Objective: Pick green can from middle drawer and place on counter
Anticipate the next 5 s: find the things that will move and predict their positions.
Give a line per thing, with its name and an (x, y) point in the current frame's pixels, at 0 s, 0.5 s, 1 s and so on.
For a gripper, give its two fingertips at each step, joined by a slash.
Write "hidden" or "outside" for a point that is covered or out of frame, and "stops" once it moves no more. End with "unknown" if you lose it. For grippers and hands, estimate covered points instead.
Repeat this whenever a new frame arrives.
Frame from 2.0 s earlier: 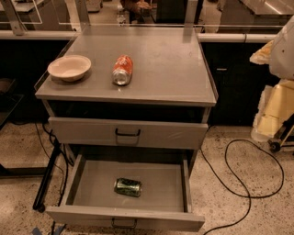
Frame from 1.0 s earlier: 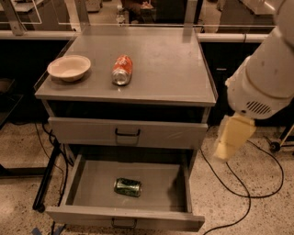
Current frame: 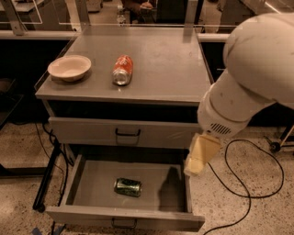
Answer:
robot gripper: (190, 173)/(205, 106) (174, 183)/(186, 123) (164, 191)/(175, 136) (157, 199)/(168, 146) (154, 201)/(165, 150) (143, 206)/(152, 159) (139, 207)/(147, 162) (137, 209)/(147, 166) (136, 208)/(147, 168) (136, 204)/(146, 168) (136, 201)/(145, 169)

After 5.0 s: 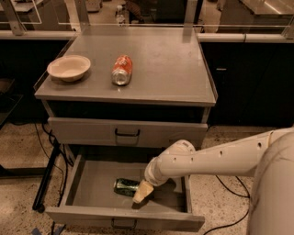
robot gripper: (136, 201)/(145, 169) (135, 203)/(143, 170) (128, 206)/(137, 174) (127, 204)/(136, 172) (126, 203)/(135, 173) (125, 204)/(134, 173) (125, 206)/(134, 175) (125, 201)/(133, 177) (128, 194)/(133, 180) (130, 195)/(135, 180) (132, 195)/(137, 180)

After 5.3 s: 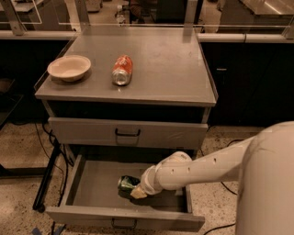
green can: (131, 185) (137, 180) (143, 174) (149, 168) (151, 162) (160, 151) (169, 145) (172, 136) (185, 107) (182, 99) (174, 85)
robot gripper: (133, 195)/(139, 180) (138, 190)/(145, 174) (144, 185)/(151, 169) (149, 179)/(158, 164) (150, 174)/(161, 158) (160, 163)/(172, 146) (168, 158)/(183, 139) (170, 149)/(187, 130) (181, 121)/(200, 103) (178, 114)/(197, 95) (172, 99)/(190, 79)

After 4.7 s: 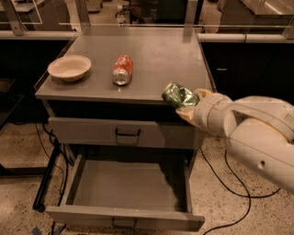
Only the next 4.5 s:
green can: (181, 97) (174, 84) (175, 80) (171, 71) (170, 69) (171, 71) (171, 73) (172, 72) (173, 71) (175, 70)
robot gripper: (177, 112)/(196, 92) (172, 98)/(190, 78) (174, 95)/(192, 75) (170, 84)/(186, 65) (170, 81)/(185, 64) (172, 82)/(185, 65) (173, 83)/(185, 66) (173, 83)/(186, 64) (172, 86)/(190, 60) (171, 89)/(194, 55)

